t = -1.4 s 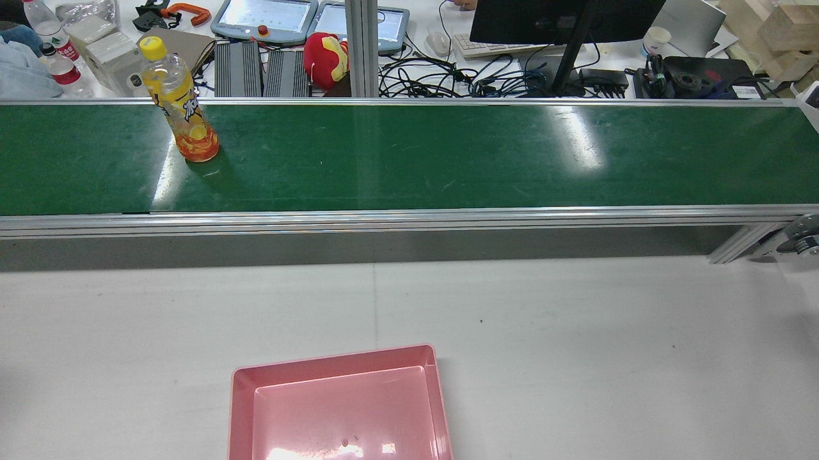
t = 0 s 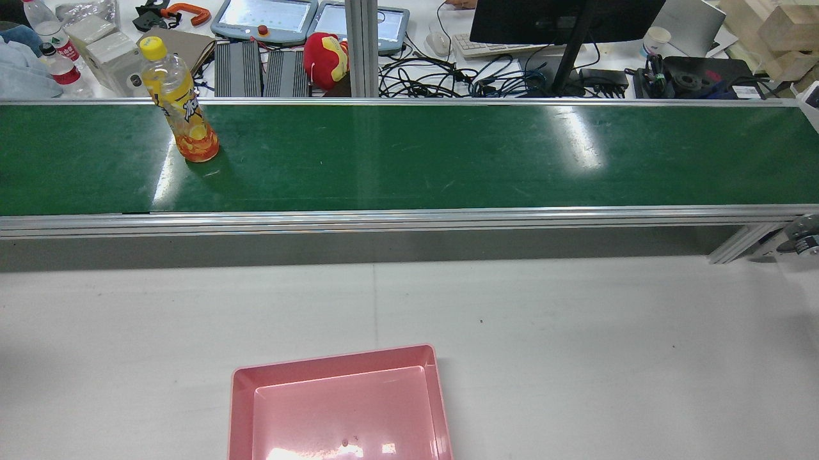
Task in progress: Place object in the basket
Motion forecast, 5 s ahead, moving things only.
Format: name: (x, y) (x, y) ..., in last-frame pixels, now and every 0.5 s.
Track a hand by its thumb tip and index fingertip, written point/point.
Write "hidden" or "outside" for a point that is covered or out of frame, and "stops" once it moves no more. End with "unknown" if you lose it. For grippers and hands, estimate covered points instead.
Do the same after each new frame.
five-fingered robot hand: outside outside (1, 113)/(16, 19) (53, 120)/(66, 27) (104, 127)/(117, 35) (145, 133)/(160, 42) (166, 128)/(183, 41) (181, 120)/(201, 42) (187, 106)/(201, 50) (191, 91)/(199, 60) (201, 87)/(204, 76)

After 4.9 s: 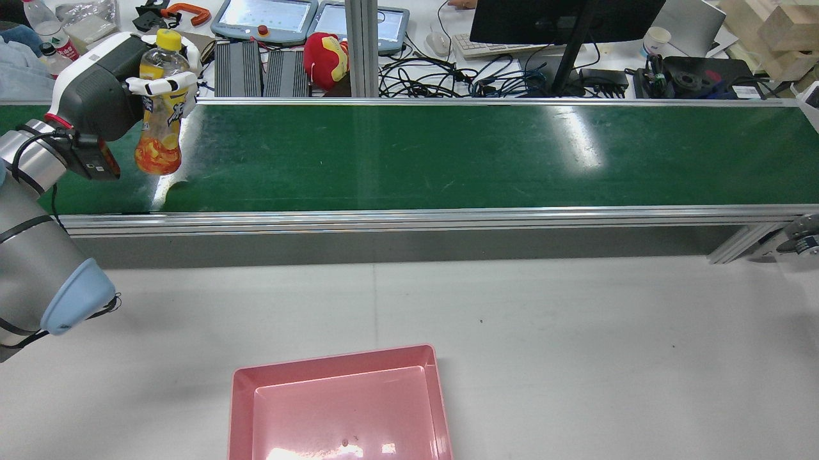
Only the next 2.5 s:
iced tea bottle with yellow cap: (162, 106) (207, 166) (252, 225) (302, 313) (332, 387) (339, 417)
five-fingered robot hand: (195, 78)/(197, 68) (244, 144)/(249, 132) (294, 210)/(302, 196) (350, 309)/(359, 288) (385, 393)/(394, 365) (395, 425)/(403, 395)

